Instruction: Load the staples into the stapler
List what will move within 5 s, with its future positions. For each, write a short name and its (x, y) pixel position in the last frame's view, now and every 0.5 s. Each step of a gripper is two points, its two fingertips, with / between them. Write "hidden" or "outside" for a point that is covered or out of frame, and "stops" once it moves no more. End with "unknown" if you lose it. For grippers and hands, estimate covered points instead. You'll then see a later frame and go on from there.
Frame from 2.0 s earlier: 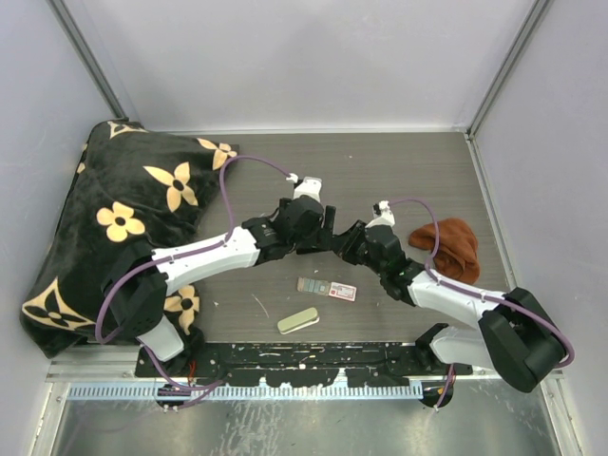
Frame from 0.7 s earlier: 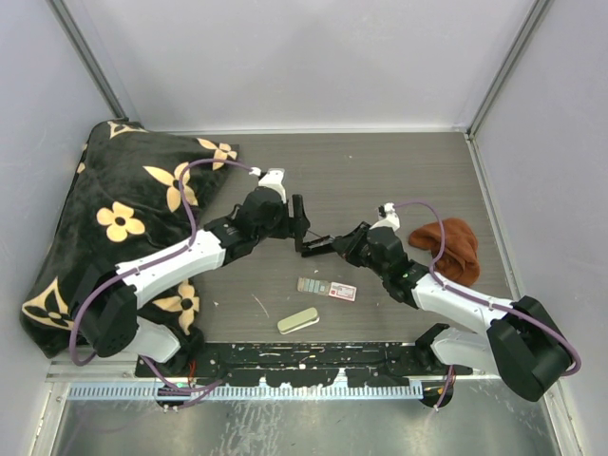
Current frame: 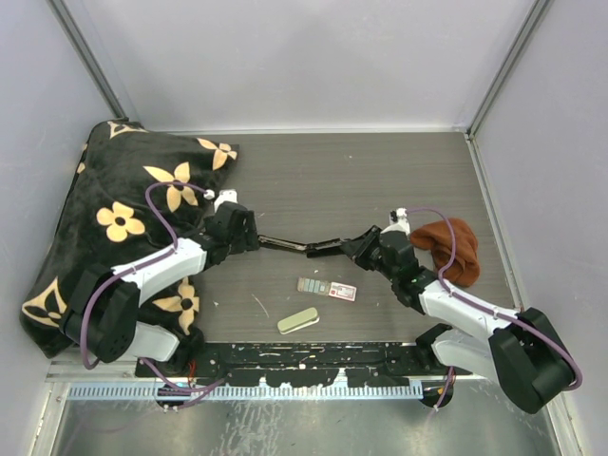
black stapler: (303, 247) (306, 247) (307, 248) (311, 251) (313, 253) (315, 256) (316, 259) (316, 259) (316, 259) (314, 258) (310, 256)
robot's left gripper: (227, 244)/(254, 240) (255, 234)/(281, 234) (270, 237)/(294, 239) (270, 240)/(294, 242) (269, 240)/(293, 243) (273, 242)/(293, 244) (268, 250)/(288, 251) (263, 246)/(282, 246) (260, 254)/(272, 253) (260, 251)/(268, 251) (255, 244)/(262, 243)
robot's right gripper: (342, 245)/(345, 246) (345, 244)/(347, 246) (343, 244)/(346, 245) (346, 249)/(356, 255) (356, 250)/(371, 259) (356, 252)/(371, 262) (357, 256)/(371, 267) (360, 258)/(373, 269) (360, 258)/(373, 269) (359, 259)/(373, 271) (362, 261)/(377, 272)

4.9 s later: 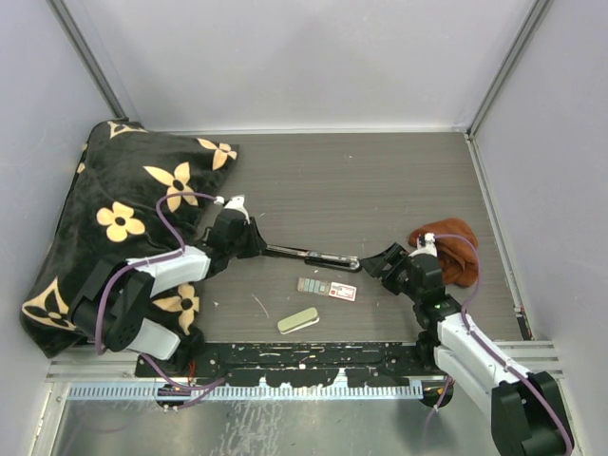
box of staples: (327, 289) (327, 289) (327, 289) (327, 289) (327, 289) (327, 289) (327, 289) (328, 290) (332, 289) (340, 283) (341, 282)
robot's left gripper: (256, 245)/(263, 244) (248, 247)/(263, 245) (229, 244)/(259, 240) (223, 242)/(254, 239) (240, 249)/(266, 249) (284, 281)/(301, 284) (296, 288)/(304, 291) (297, 286)/(300, 287) (304, 282)/(305, 282) (311, 281)/(315, 281) (292, 264)/(317, 269)
robot's right gripper: (362, 261)/(376, 273) (360, 260)/(376, 270) (348, 257)/(363, 262) (326, 267)/(342, 267) (329, 273)/(344, 274) (337, 271)/(353, 273) (342, 271)/(358, 274) (341, 271)/(356, 274) (341, 274)/(356, 276) (341, 279)/(354, 281) (330, 279)/(342, 280)

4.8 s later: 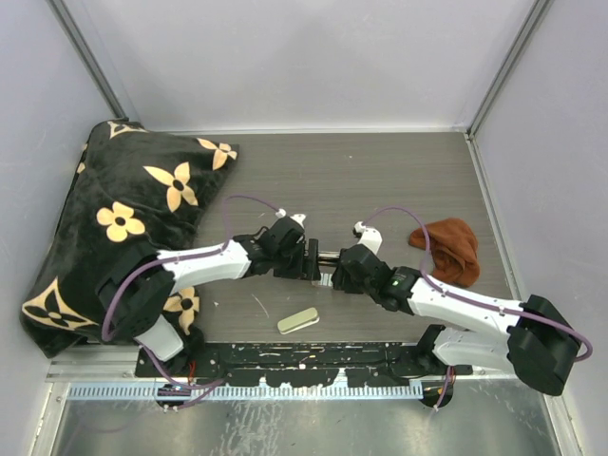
small beige stapler: (298, 320) (298, 320) (298, 320) (299, 322) (303, 319) (307, 315) (307, 312) (304, 310) (303, 307) (304, 305) (306, 300)
robot's left gripper: (298, 274)/(320, 276) (285, 270)/(309, 282) (301, 304)/(316, 327) (305, 312)/(312, 324) (311, 310)/(315, 318) (314, 304)/(317, 314) (312, 301)/(315, 311) (309, 300)/(313, 309) (308, 297)/(312, 307) (310, 295)/(314, 305) (304, 280)/(318, 309)
robot's right gripper: (333, 279)/(344, 279) (331, 279)/(343, 279) (341, 270)/(355, 272) (344, 276)/(358, 279) (335, 293)/(348, 296) (325, 305)/(335, 310) (325, 300)/(332, 305) (325, 297)/(331, 303) (322, 301)/(326, 306) (320, 303)/(321, 306) (322, 296)/(323, 297)

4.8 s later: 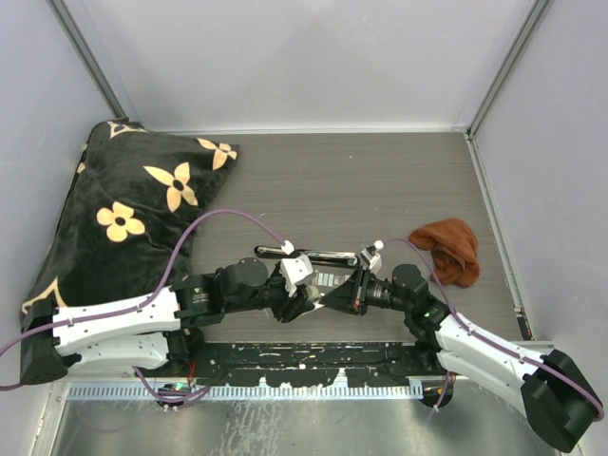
small beige stapler: (306, 300) hidden hidden hidden (323, 286) (313, 286) (306, 287) stops
robot's left gripper: (308, 289)/(315, 306) (297, 270)/(323, 290) (303, 269)/(335, 276) (300, 278)/(333, 286) (289, 275)/(322, 280) (256, 275)/(288, 272) (245, 278)/(277, 274) (261, 278)/(292, 277) (275, 277)/(291, 276) (282, 280)/(289, 279) (279, 282)/(285, 282)
robot's right gripper: (320, 300)/(321, 302) (328, 290)/(329, 292) (333, 291)/(335, 292) (332, 289)/(334, 290) (334, 288)/(336, 289) (337, 287)/(339, 288) (336, 290)/(338, 291) (337, 290)/(339, 292) stops

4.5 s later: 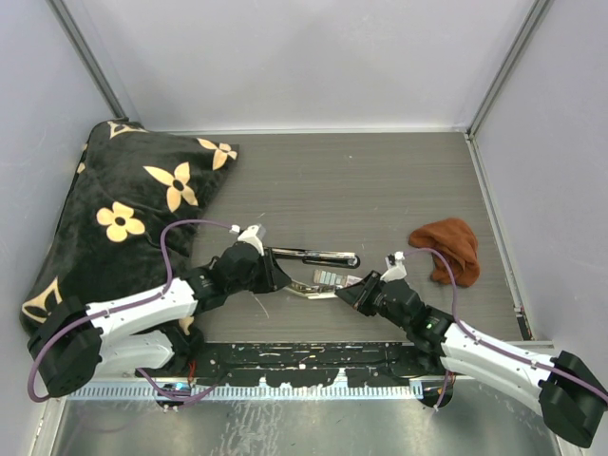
small beige stapler: (308, 290) (306, 291) (303, 292) (301, 293) (300, 294) (299, 295) (296, 294) (291, 293) (286, 292) (281, 292) (279, 292)
robot's left gripper: (282, 280)/(289, 279) (279, 283)/(285, 283) (276, 279)/(283, 279) (271, 275)/(279, 277) (275, 273)/(282, 276) (275, 273)/(282, 276) (273, 271)/(280, 274) (268, 270)/(275, 273) (258, 270)/(265, 273) stops
robot's right gripper: (337, 293)/(339, 294) (336, 294)/(340, 297) (336, 293)/(348, 301) (352, 287)/(369, 295) (349, 291)/(363, 294) (323, 291)/(334, 291) (313, 302)/(326, 302) (333, 284)/(358, 286) (342, 271)/(368, 274) (333, 277)/(349, 278) (329, 278)/(339, 278)

